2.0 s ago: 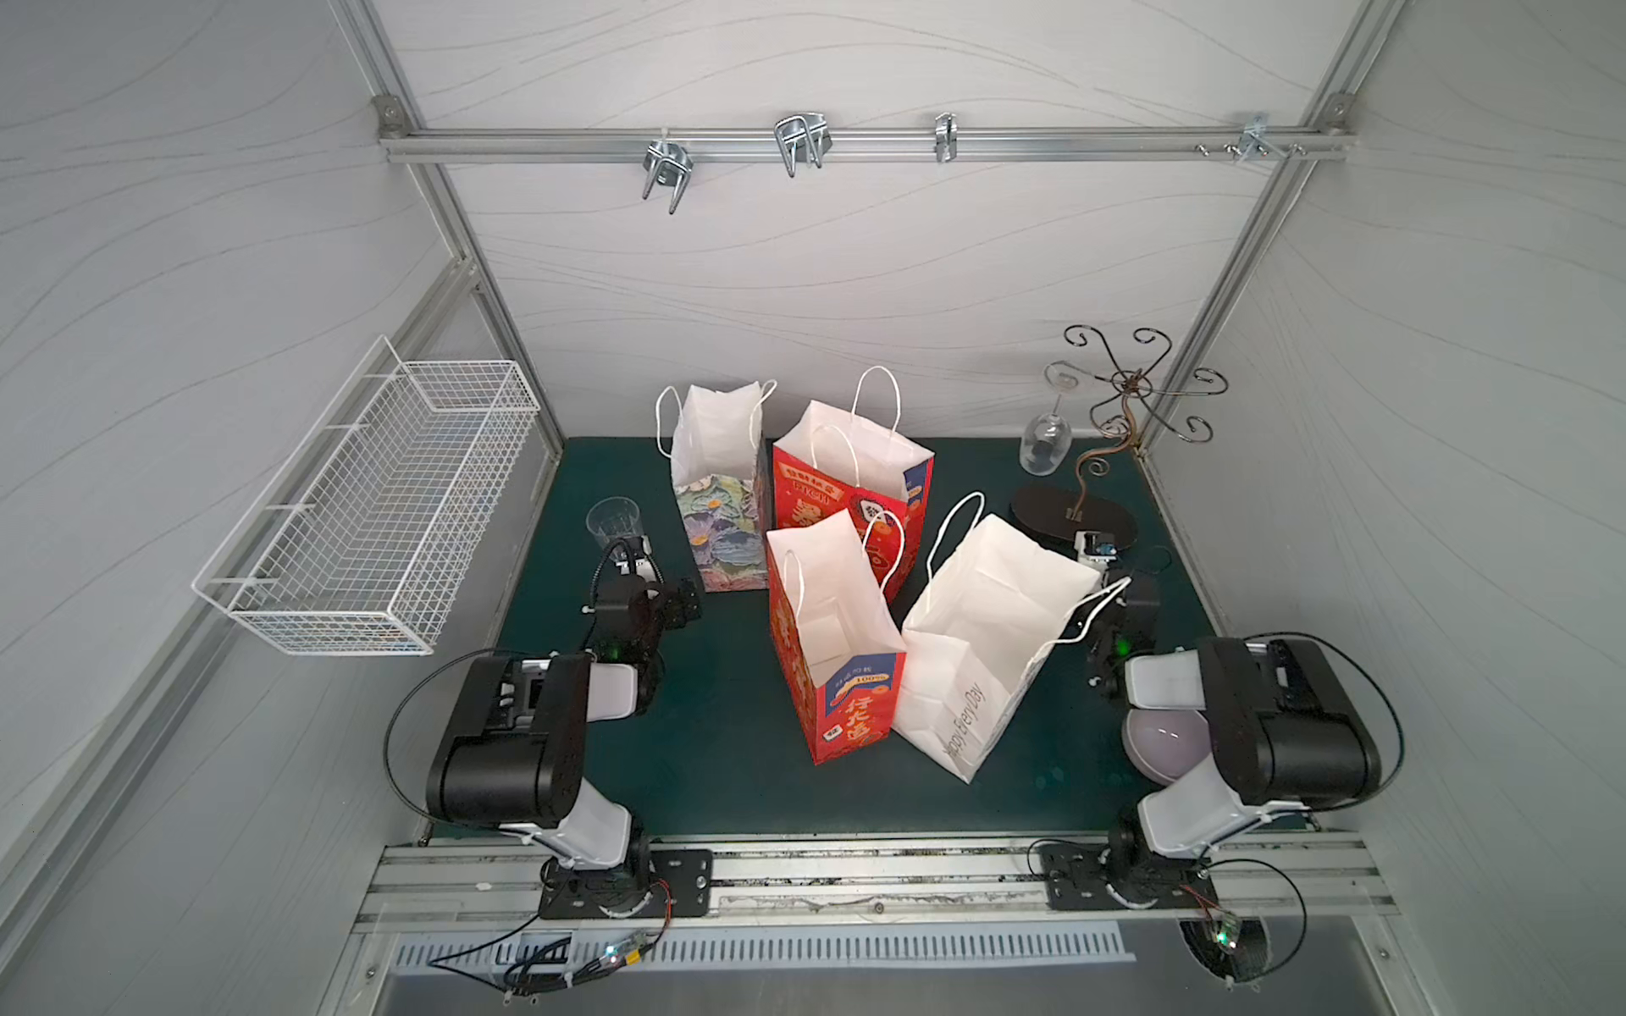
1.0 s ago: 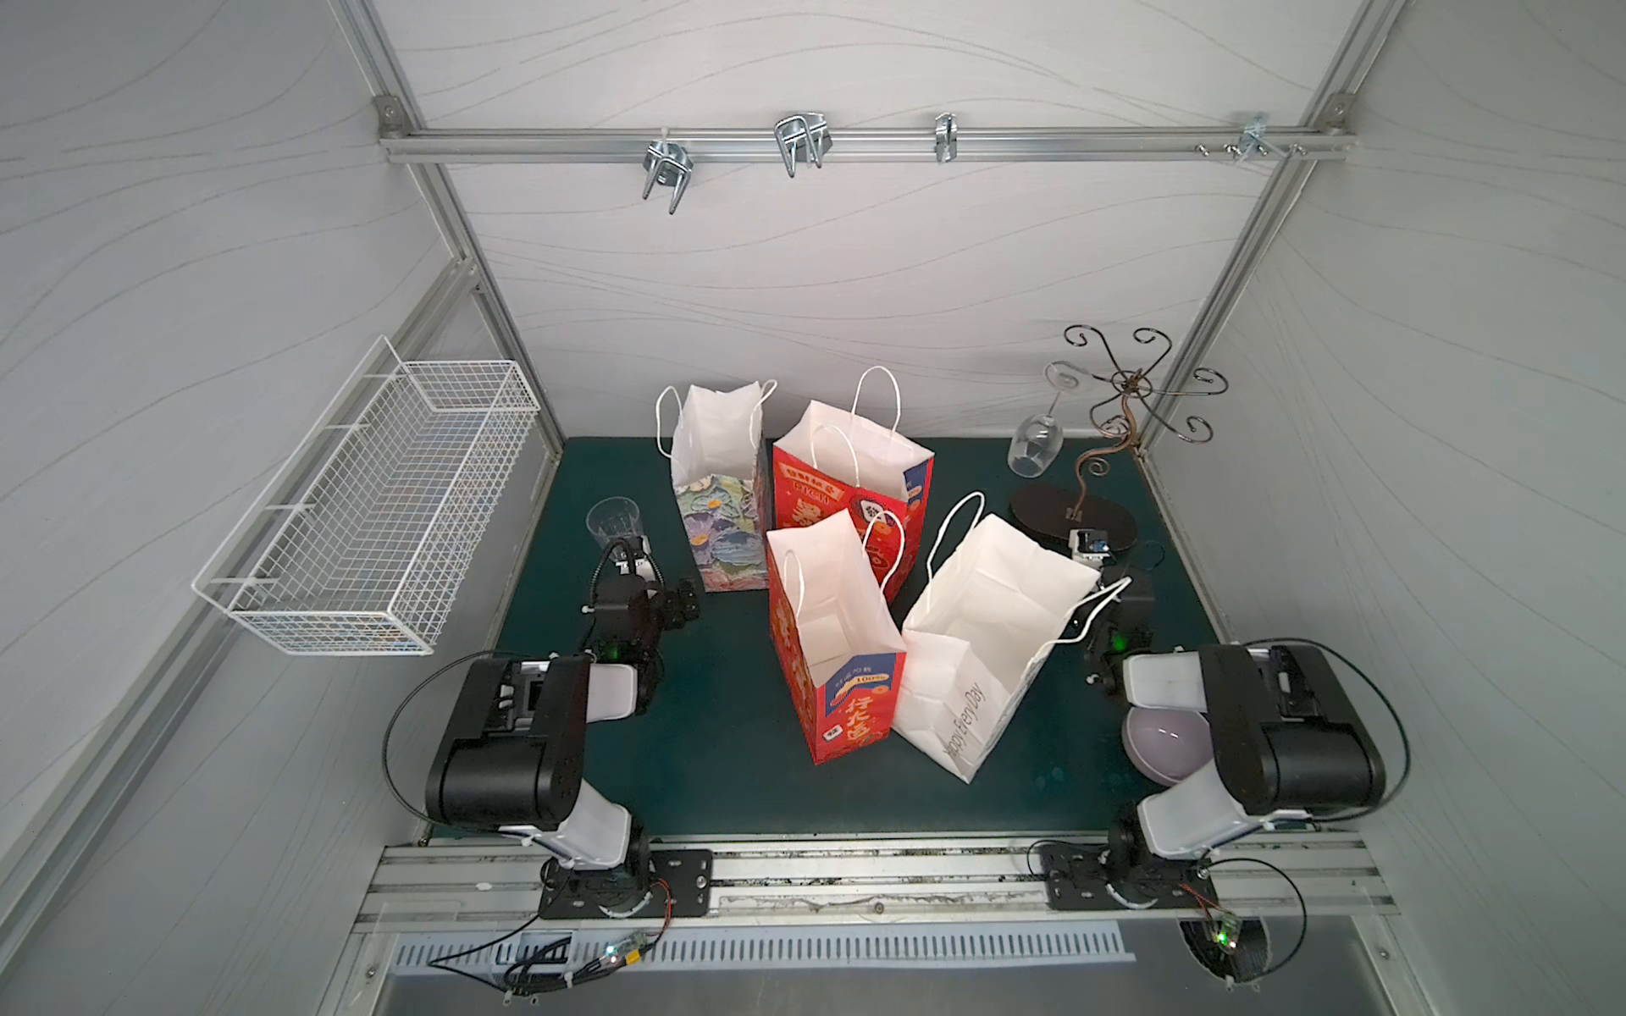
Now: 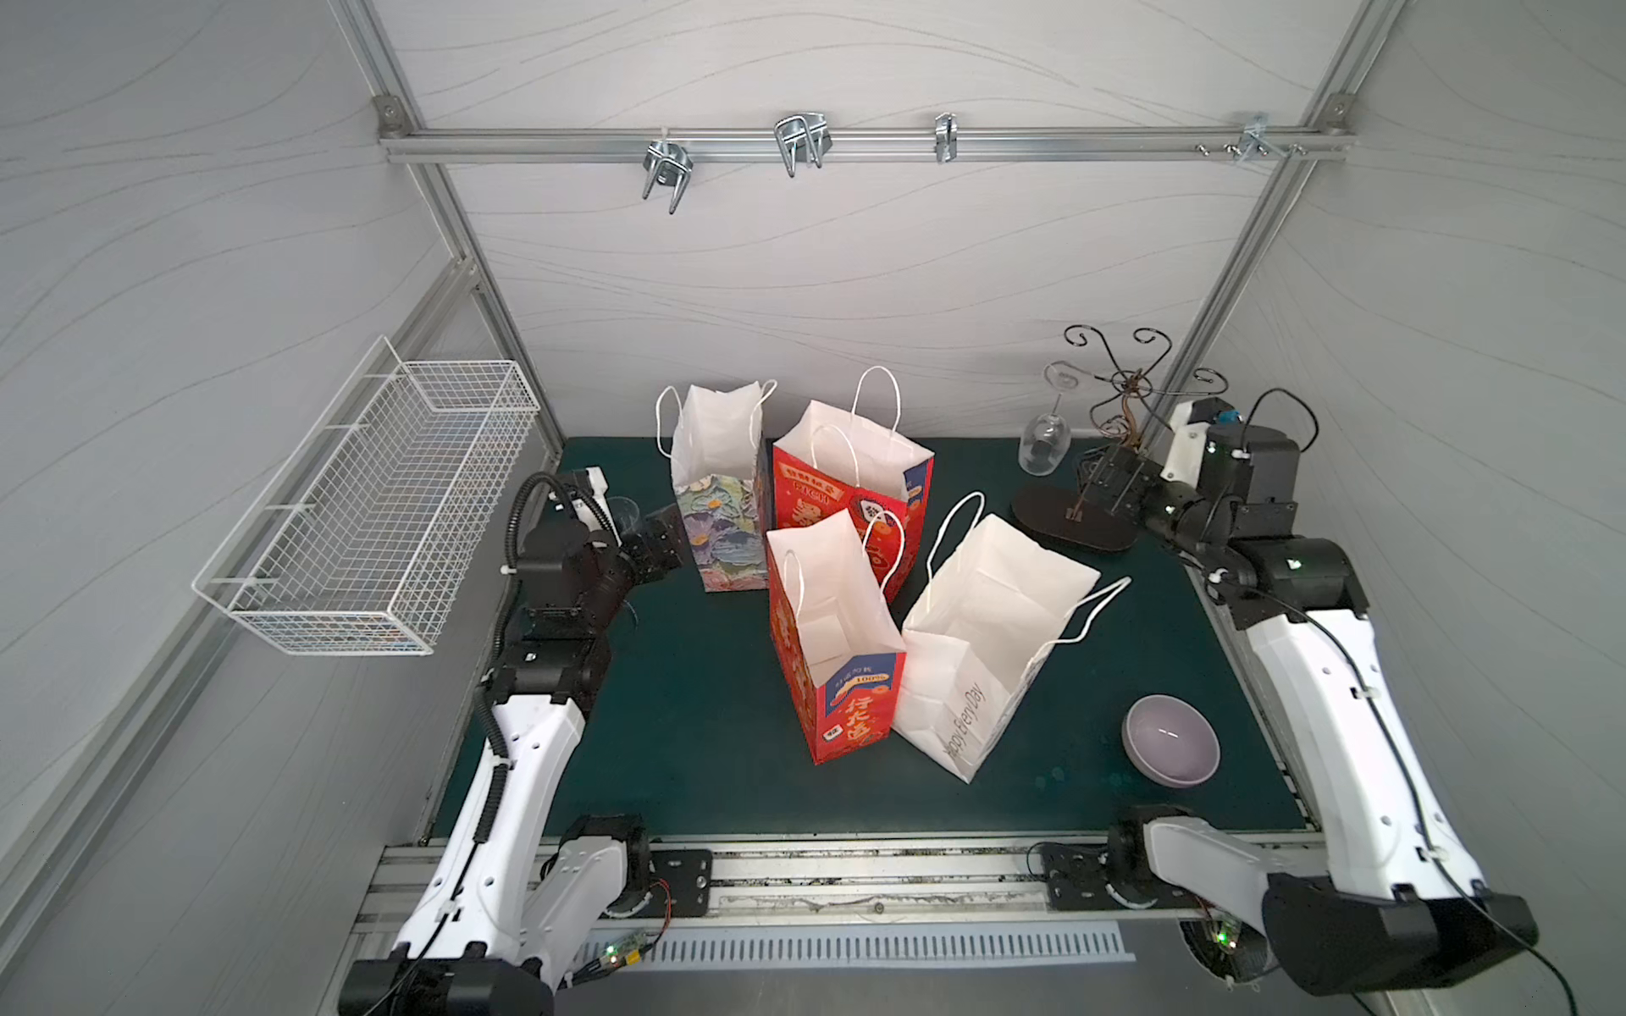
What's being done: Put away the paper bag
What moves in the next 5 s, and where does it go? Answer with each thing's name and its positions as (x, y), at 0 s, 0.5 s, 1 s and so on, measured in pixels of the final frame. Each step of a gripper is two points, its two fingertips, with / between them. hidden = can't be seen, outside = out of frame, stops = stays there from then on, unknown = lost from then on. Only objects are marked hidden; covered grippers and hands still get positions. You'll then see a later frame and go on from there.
red paper bag with gold characters: (836, 635) (836, 635) (836, 635) (836, 635) (836, 635) (822, 638) (797, 642) stops
robot's left gripper: (624, 521)/(679, 508) (670, 493)/(723, 496) (681, 487)/(732, 495) (670, 492)/(720, 494) (663, 493)/(713, 493) (643, 517)/(703, 527) (646, 564)/(702, 625) (651, 576)/(704, 636) (586, 588)/(658, 596) (567, 647)/(617, 600) (570, 660)/(608, 609)
robot's right gripper: (1078, 459)/(1137, 488) (942, 498)/(1003, 485) (870, 575)/(925, 553) (857, 584)/(893, 568) (854, 575)/(873, 568) (835, 575)/(836, 574) (804, 579)/(808, 576) (801, 582)/(813, 570) (820, 572)/(862, 530) (801, 680)/(837, 612) (781, 676)/(817, 619)

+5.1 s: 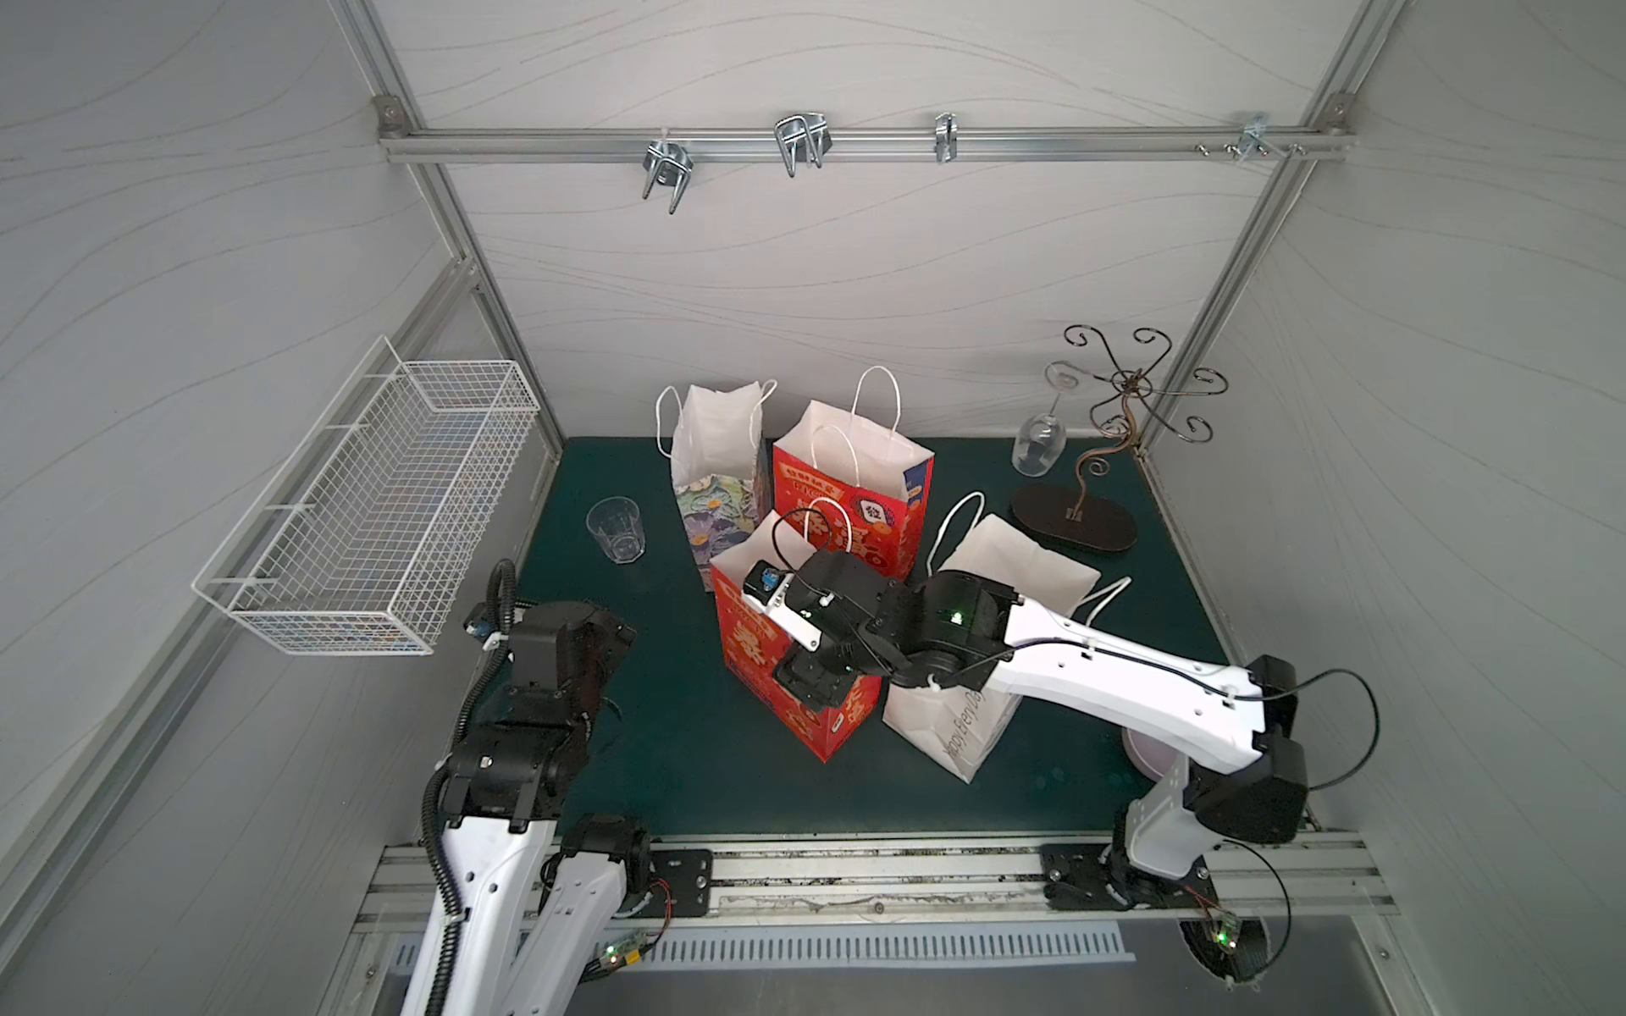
red paper bag with gold characters: (800, 635) (796, 638) (767, 663) (753, 674) (755, 658) stops
robot's left gripper: (569, 660)/(607, 609) (556, 651)/(603, 604) (571, 619)/(646, 616) (567, 631)/(644, 637) (568, 623)/(631, 606) (574, 587)/(647, 578) (650, 561)/(714, 590) (592, 526)/(665, 552) (610, 544)/(684, 578) (660, 552)/(715, 585) (683, 580)/(713, 601)
robot's right gripper: (778, 671)/(811, 621) (787, 644)/(794, 634) (785, 654)/(785, 653) (790, 642)/(791, 640) (807, 640)/(807, 638) (809, 663)/(808, 662) (809, 667)/(807, 662) (814, 673)/(806, 640) (821, 664)/(823, 593) (856, 669)/(869, 597) (859, 666)/(874, 596)

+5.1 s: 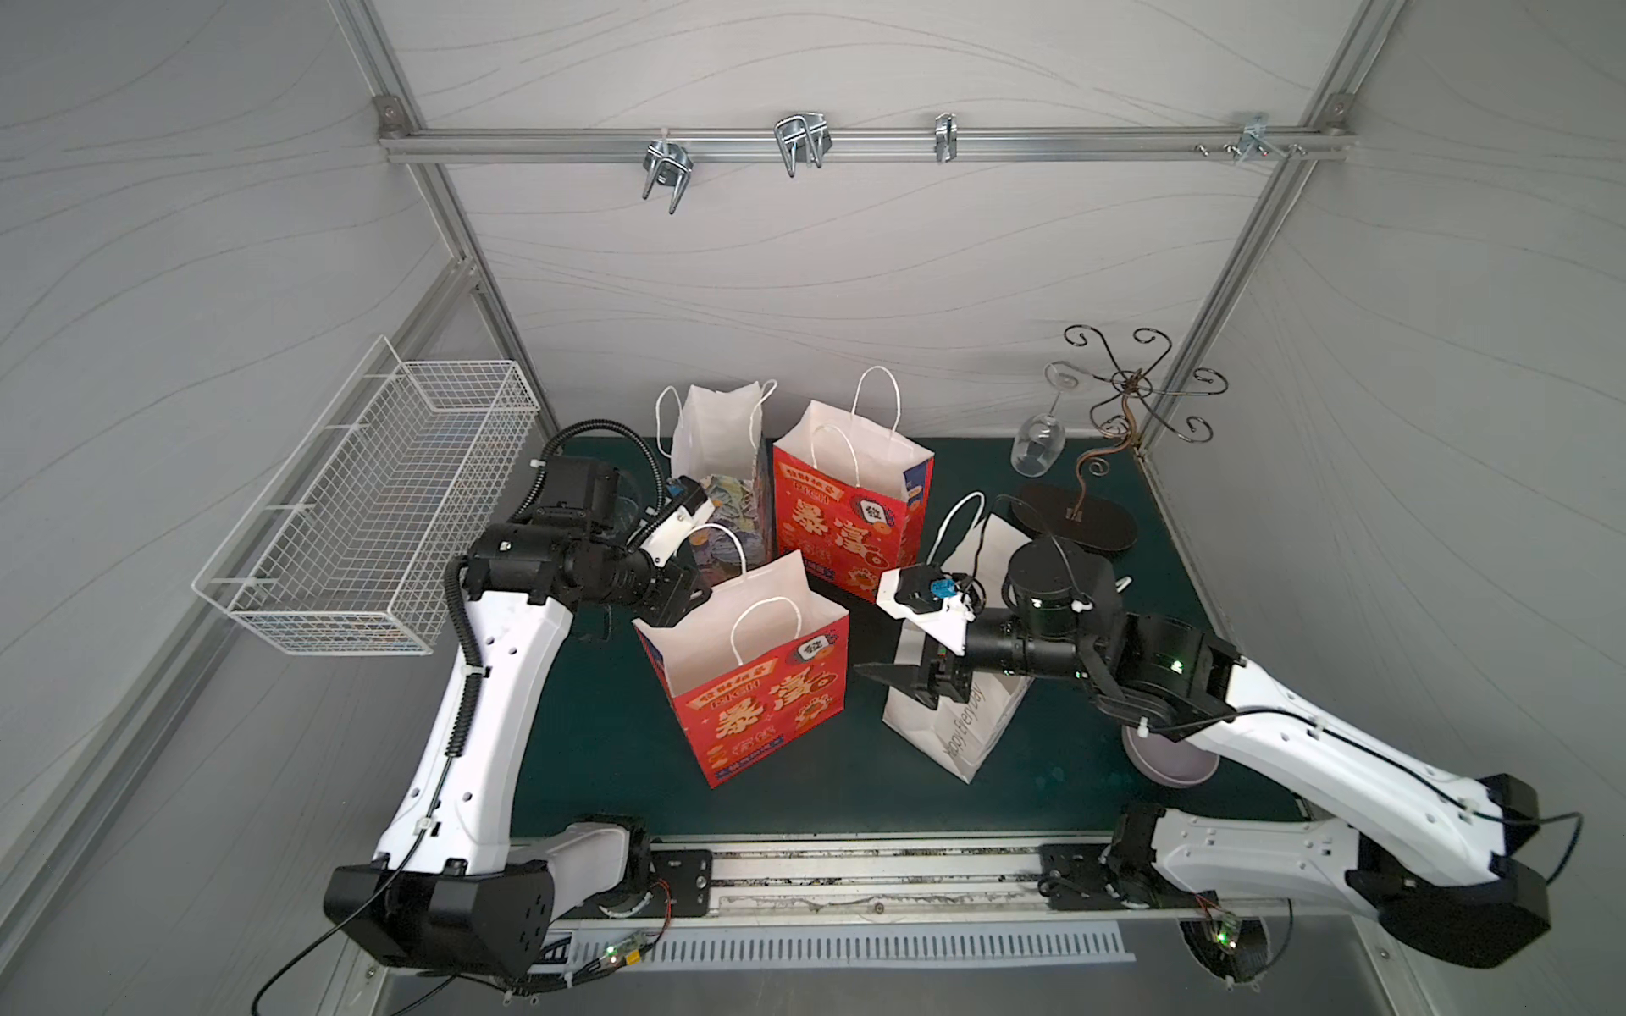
red paper bag with gold characters: (744, 663) (741, 645) (727, 607) (724, 590) (733, 592) (742, 594) (751, 604) (753, 613) (754, 621) (752, 646) (749, 663)
robot's left gripper: (685, 577)/(710, 595) (700, 588)/(701, 588) (659, 564)/(659, 564) (683, 591)/(683, 591) (700, 599)/(700, 599) (700, 599)/(700, 599) (706, 606)/(706, 606) (661, 617)/(721, 579) (571, 580)/(645, 556) (551, 614)/(607, 590) (617, 630)/(663, 604)
robot's right gripper: (858, 665)/(874, 595) (856, 658)/(874, 589) (849, 644)/(868, 575) (829, 656)/(851, 594) (818, 603)/(860, 564) (782, 577)/(826, 554) (787, 567)/(815, 553) (794, 571)/(795, 571) (803, 574)/(804, 573) (789, 598)/(789, 597) (786, 598)/(799, 571)

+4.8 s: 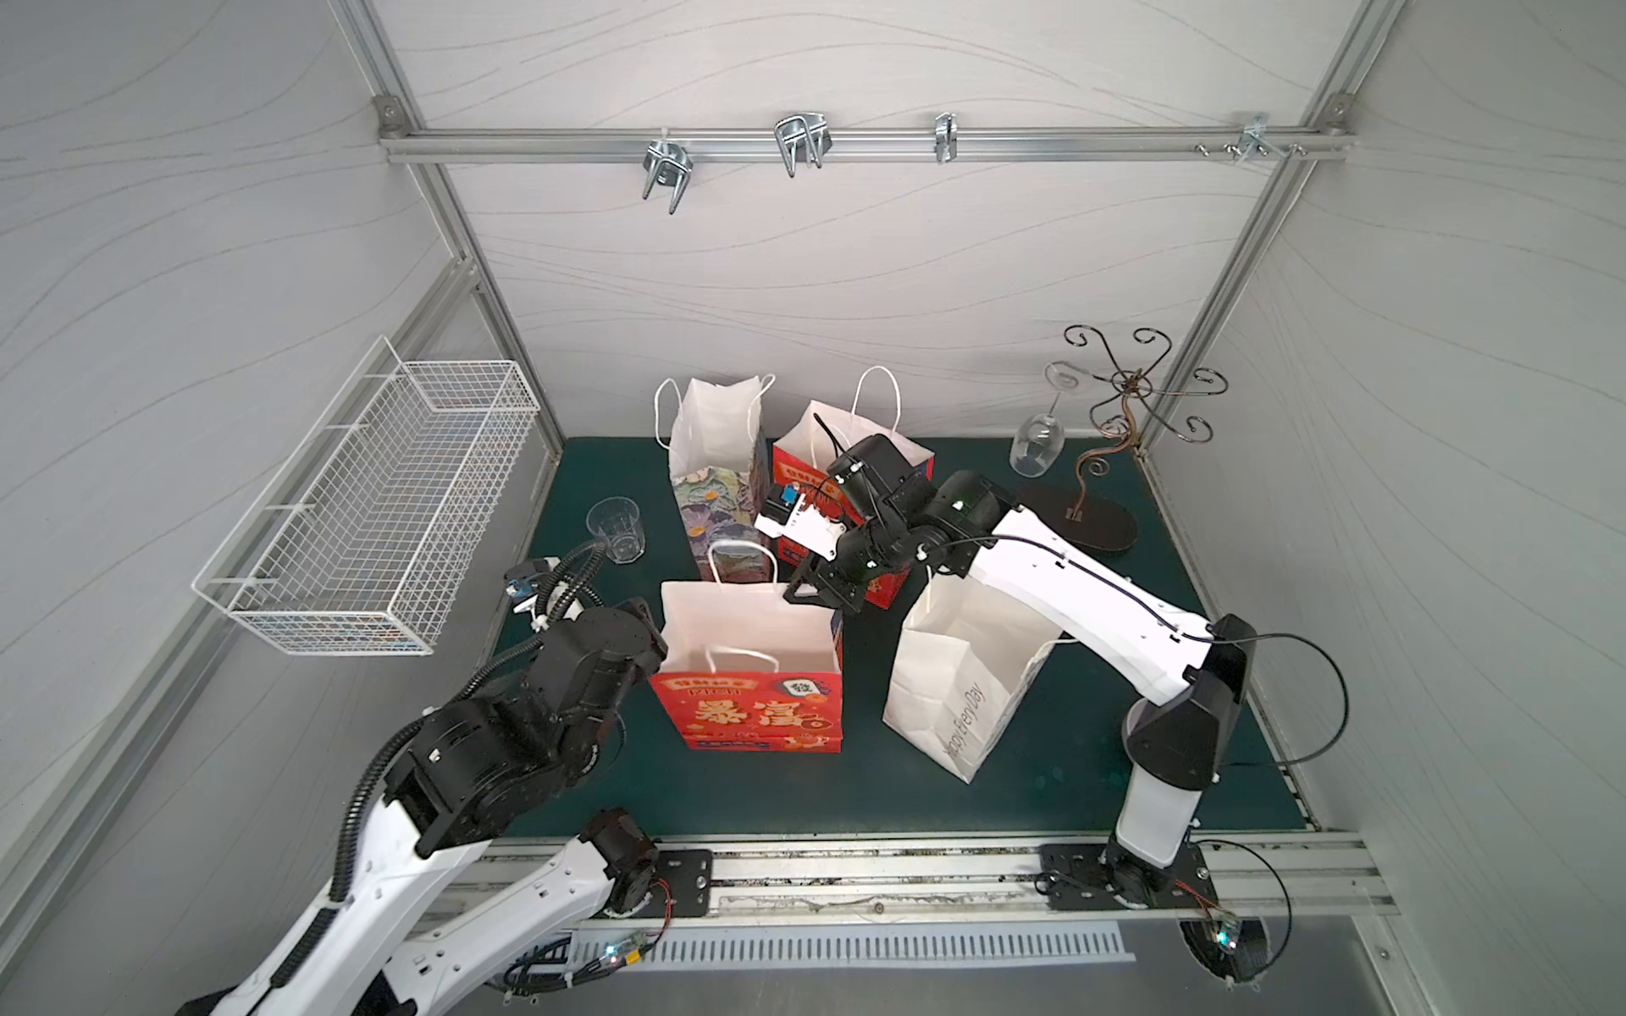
robot's left gripper: (596, 628)/(645, 602) (628, 628)/(673, 606) (630, 615)/(672, 600) (668, 605)/(693, 599) (679, 607)/(700, 602) (681, 610)/(698, 606) (646, 586)/(686, 579) (657, 603)/(709, 665) (707, 620)/(738, 690) (735, 642)/(743, 674) (732, 666)/(735, 677)
robot's right gripper: (789, 595)/(796, 580) (804, 590)/(827, 545) (847, 723)/(860, 661) (806, 728)/(820, 674) (818, 689)/(835, 624) (820, 685)/(836, 609) (825, 700)/(840, 635) (821, 698)/(835, 633) (846, 724)/(854, 645) (825, 729)/(835, 657) (809, 715)/(820, 648)

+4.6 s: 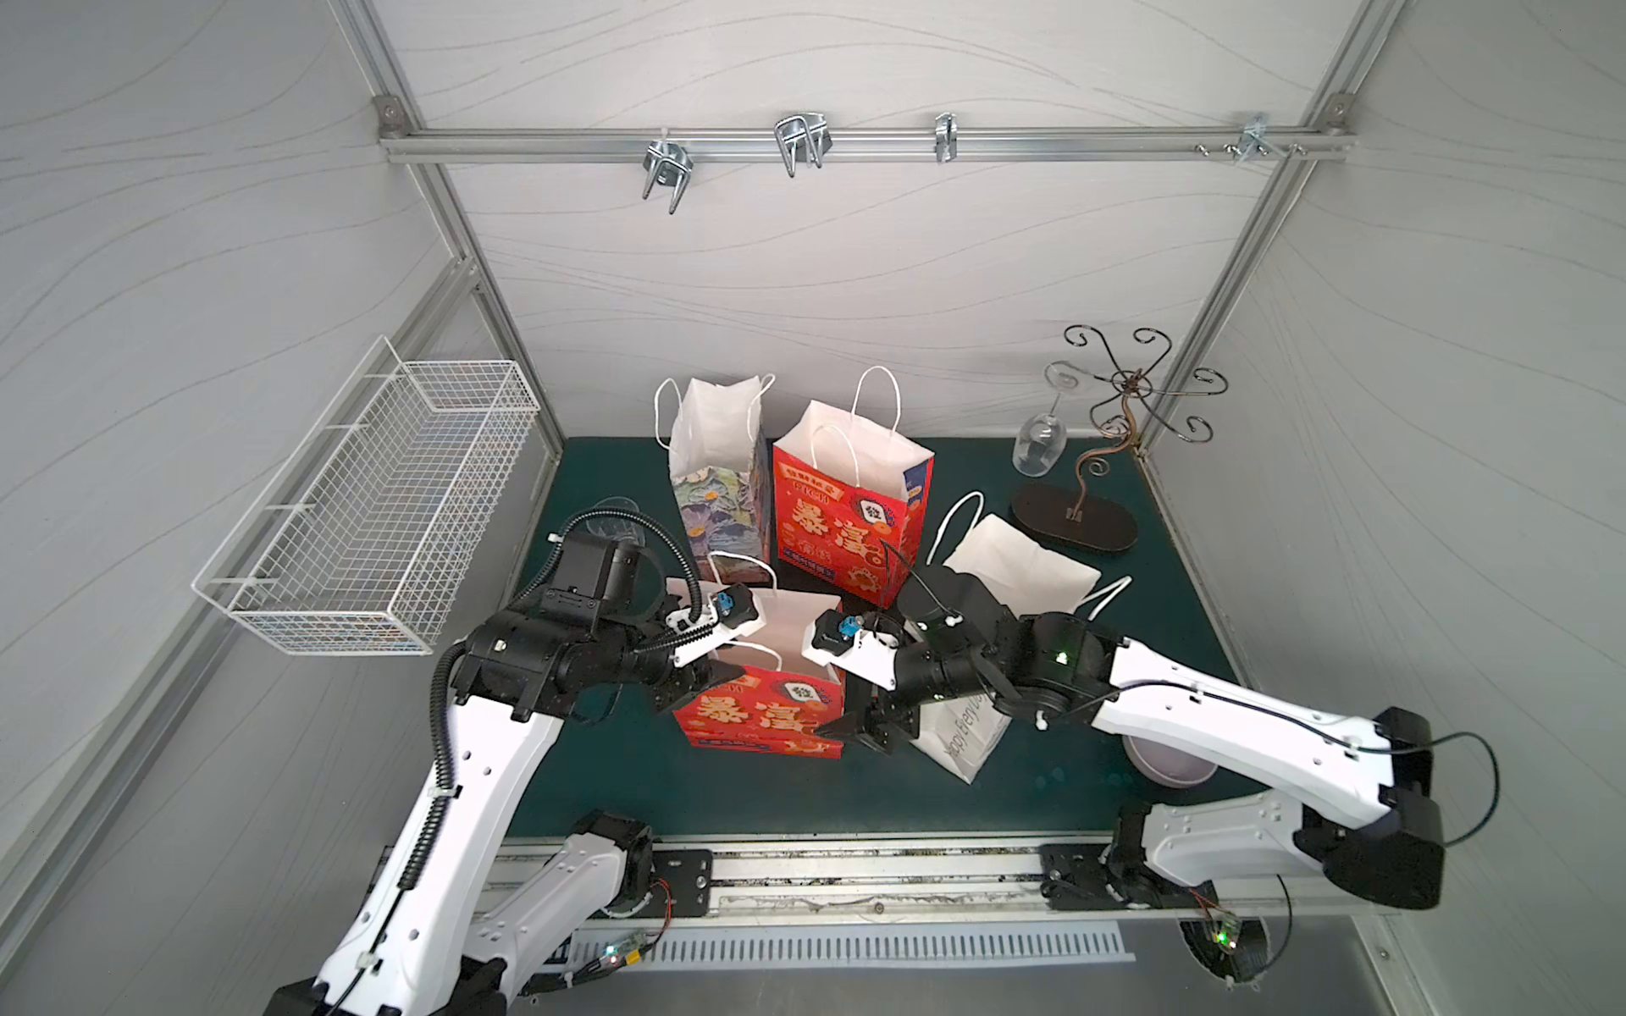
red paper bag with gold characters: (755, 668) (746, 658) (739, 651) (736, 655) (733, 659) (729, 655) (727, 638) (757, 676) (743, 653) (743, 663) (748, 672)
robot's left gripper: (736, 645)/(742, 673) (732, 667)/(734, 677) (719, 676)/(719, 676) (716, 676)/(716, 676) (721, 683)/(721, 683) (718, 688)/(718, 688) (712, 675)/(712, 675) (711, 669)/(711, 669) (710, 679)/(710, 679) (711, 694)/(711, 694) (716, 696)/(716, 696)
robot's right gripper: (817, 730)/(827, 658) (817, 705)/(829, 637) (833, 755)/(841, 681) (808, 735)/(829, 667) (819, 743)/(833, 668) (860, 721)/(869, 636) (844, 731)/(847, 648) (840, 750)/(831, 661) (823, 668)/(833, 569) (815, 667)/(811, 571) (808, 695)/(789, 606)

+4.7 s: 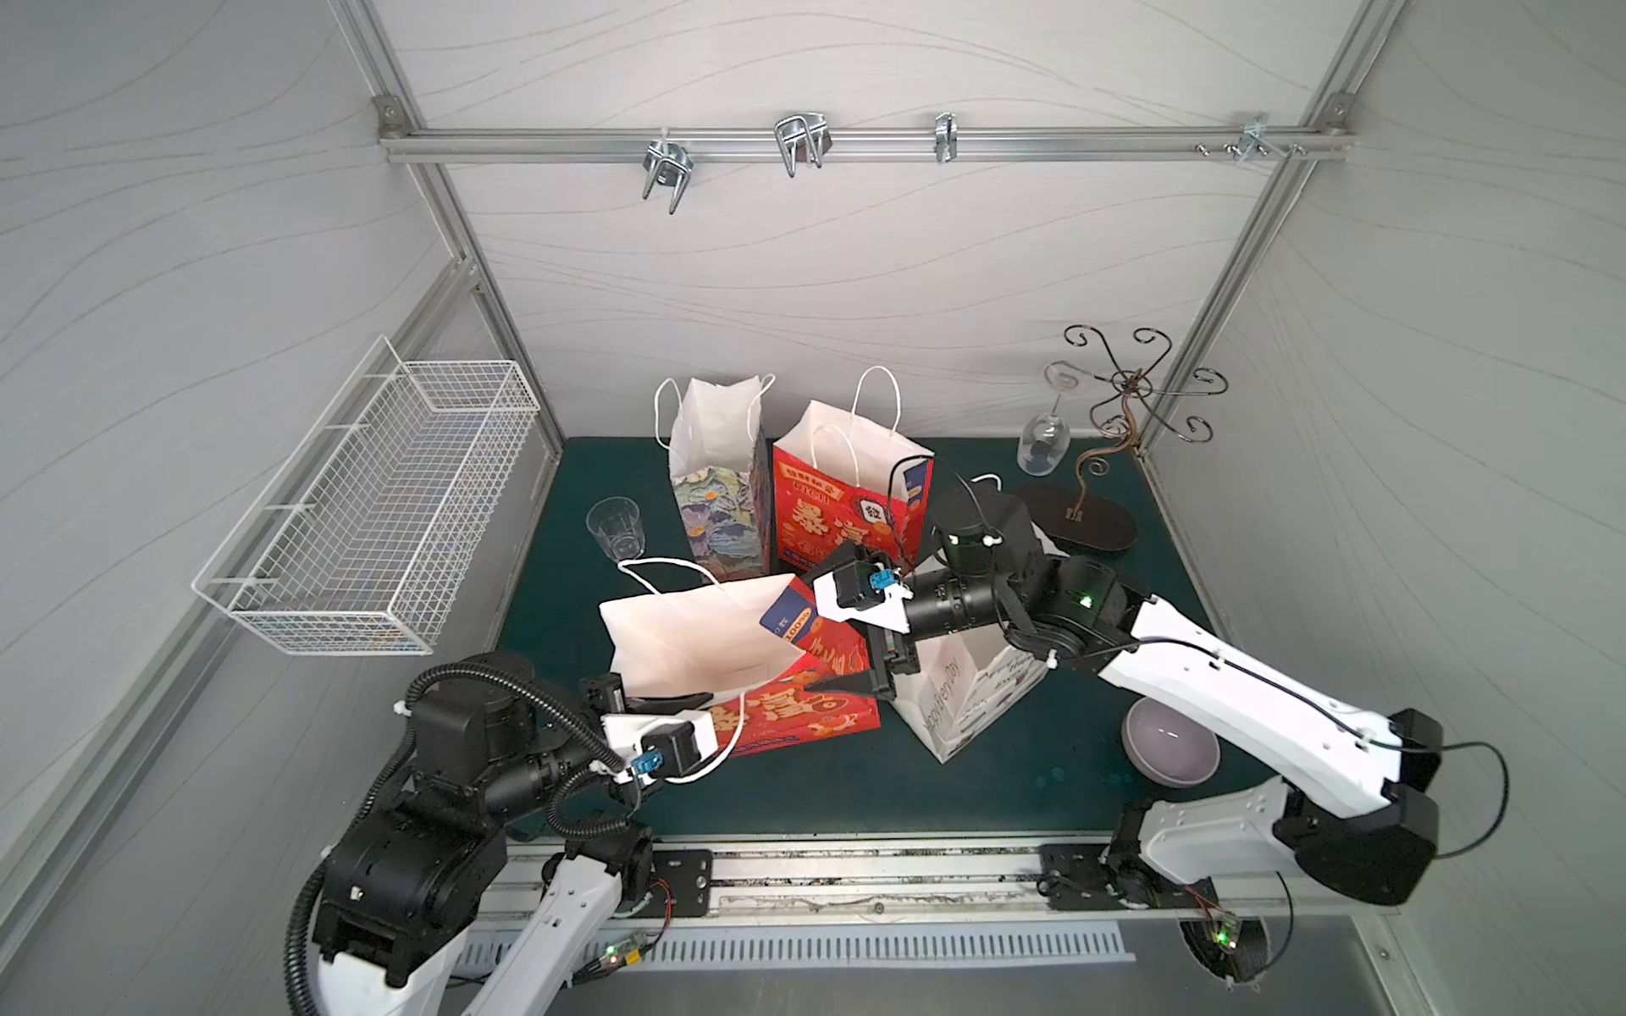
red paper bag with gold characters: (742, 665) (753, 676) (764, 687) (775, 701) (770, 671) (797, 603) (814, 561) (824, 559) (827, 561) (820, 557) (813, 555)
robot's left gripper: (714, 695)/(714, 695) (717, 690)/(717, 690) (719, 684)/(719, 684) (701, 628)/(728, 682) (603, 576)/(680, 640) (637, 575)/(703, 610) (740, 568)/(762, 594) (703, 509)/(749, 555) (695, 448)/(740, 507) (742, 467)/(749, 492) (748, 489)/(748, 489)
robot's right gripper: (808, 682)/(796, 586) (802, 692)/(786, 619) (785, 657)/(780, 630) (791, 637)/(790, 635) (803, 601)/(803, 600) (864, 520)/(864, 518) (896, 474)/(896, 473) (906, 475)/(906, 473) (908, 496)/(908, 494) (900, 489)/(899, 487) (890, 503)/(886, 474)

